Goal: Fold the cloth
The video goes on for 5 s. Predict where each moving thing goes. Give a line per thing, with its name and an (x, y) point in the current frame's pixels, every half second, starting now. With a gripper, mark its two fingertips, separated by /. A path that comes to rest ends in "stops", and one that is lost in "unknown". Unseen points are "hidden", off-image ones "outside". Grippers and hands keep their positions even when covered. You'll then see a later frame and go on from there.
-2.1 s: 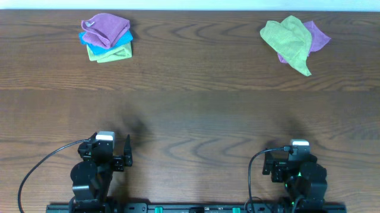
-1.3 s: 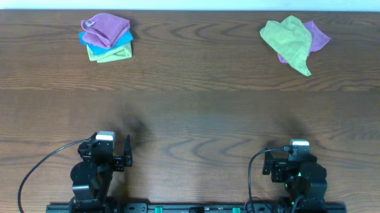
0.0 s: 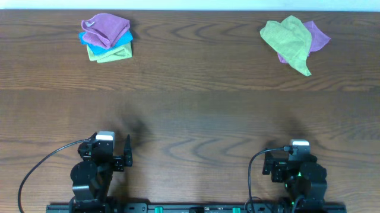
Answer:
green cloth: (290, 42) (290, 42) (290, 42) (290, 42) (290, 42) (290, 42) (290, 39) (289, 42) (287, 47) stops
robot's right gripper: (266, 150)/(297, 150) (280, 123)/(313, 129) (285, 68)/(317, 76) (279, 37)/(308, 41) (280, 43)/(304, 47) (288, 47)/(306, 52) (297, 46)/(297, 46) (305, 37)/(305, 37) (299, 37)/(311, 38) (288, 47)/(297, 48) (296, 43)/(296, 43)

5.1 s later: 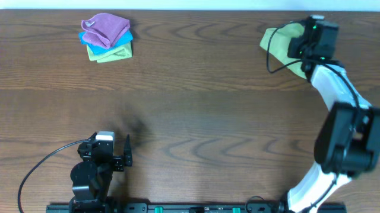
green cloth: (289, 48) (299, 54) (272, 78) (233, 120) (232, 122) (232, 122) (232, 122) (232, 122) (232, 122) (231, 121) (224, 111)
robot's right gripper: (300, 38)/(300, 38) (308, 40)/(308, 40) (274, 70)/(274, 70) (236, 107)/(236, 107) (247, 94)/(264, 88) (268, 86)/(297, 82) (252, 120)/(271, 119) (251, 125)/(269, 126) (260, 126)/(260, 126) (257, 117)/(257, 117) (227, 93)/(227, 93)

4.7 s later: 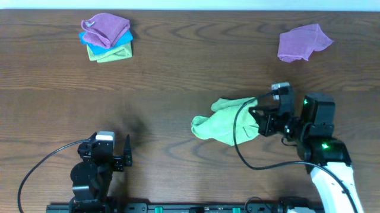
green cloth: (230, 121) (220, 104) (201, 57) (204, 60) (240, 43) (185, 102) (176, 111) (176, 111) (176, 111) (177, 111) (185, 119)
robot's right gripper: (249, 109)/(249, 109) (214, 78)/(214, 78) (200, 22)/(200, 22) (204, 39)/(204, 39) (243, 17)/(243, 17) (157, 109)/(167, 100) (168, 114)/(183, 103) (188, 106)/(200, 99) (187, 103)/(197, 96) (190, 102)/(196, 98) (205, 117)/(205, 117)

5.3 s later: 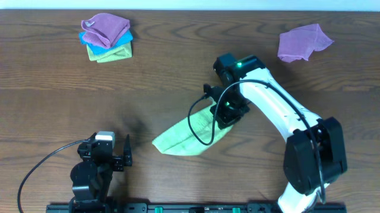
green cloth: (196, 131) (205, 130) (205, 130) (205, 131) (202, 134) (204, 137) (206, 140) (206, 140) (205, 140) (207, 123) (201, 111)
robot's right gripper: (221, 128)/(221, 128) (221, 141)/(235, 135) (224, 131)/(238, 128) (222, 137)/(232, 136) (213, 156)/(214, 155) (201, 140)/(214, 133) (224, 118)/(240, 114) (228, 114)/(242, 110) (230, 113)/(230, 113) (206, 81)/(206, 81) (180, 62)/(188, 58)

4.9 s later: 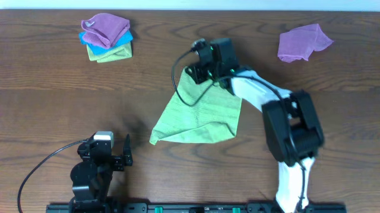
green cloth: (201, 111) (201, 111) (201, 111) (201, 111) (201, 111) (202, 111) (207, 111) (209, 112) (211, 114) stops
robot's left gripper: (98, 134)/(128, 136) (98, 134)/(128, 135) (108, 120)/(137, 122) (138, 124)/(157, 119) (141, 134)/(159, 126) (141, 135)/(159, 127) (144, 145)/(161, 135) (147, 148)/(162, 137) (147, 144)/(162, 132) (149, 145)/(163, 133) (150, 145)/(164, 133)
robot's right gripper: (184, 68)/(189, 66) (183, 75)/(199, 70) (210, 105)/(224, 100) (221, 127)/(234, 125) (217, 131)/(228, 129) (220, 135)/(220, 135) (238, 128)/(238, 128) (237, 131)/(244, 130) (245, 139)/(261, 135) (240, 152)/(254, 152) (234, 140)/(246, 141)

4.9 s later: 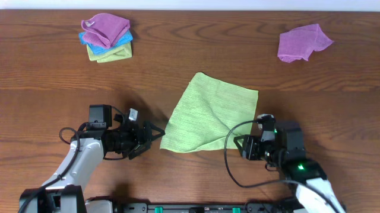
robot's left gripper: (150, 145)/(164, 133) (151, 145)/(165, 133) (151, 144)/(165, 132) (151, 144)/(166, 133) (154, 142)/(169, 131) (166, 144)/(177, 137) (168, 142)/(169, 142) (169, 142)/(169, 142) (170, 142)/(170, 142) (170, 142)/(170, 142) (176, 129)/(176, 129)
robot's right gripper: (235, 139)/(247, 140) (229, 136)/(237, 137) (228, 160)/(235, 161) (239, 160)/(248, 163) (243, 160)/(253, 164) (242, 167)/(253, 171) (245, 168)/(256, 174) (242, 165)/(251, 173) (241, 158)/(251, 167) (233, 149)/(239, 155) (233, 137)/(233, 137)

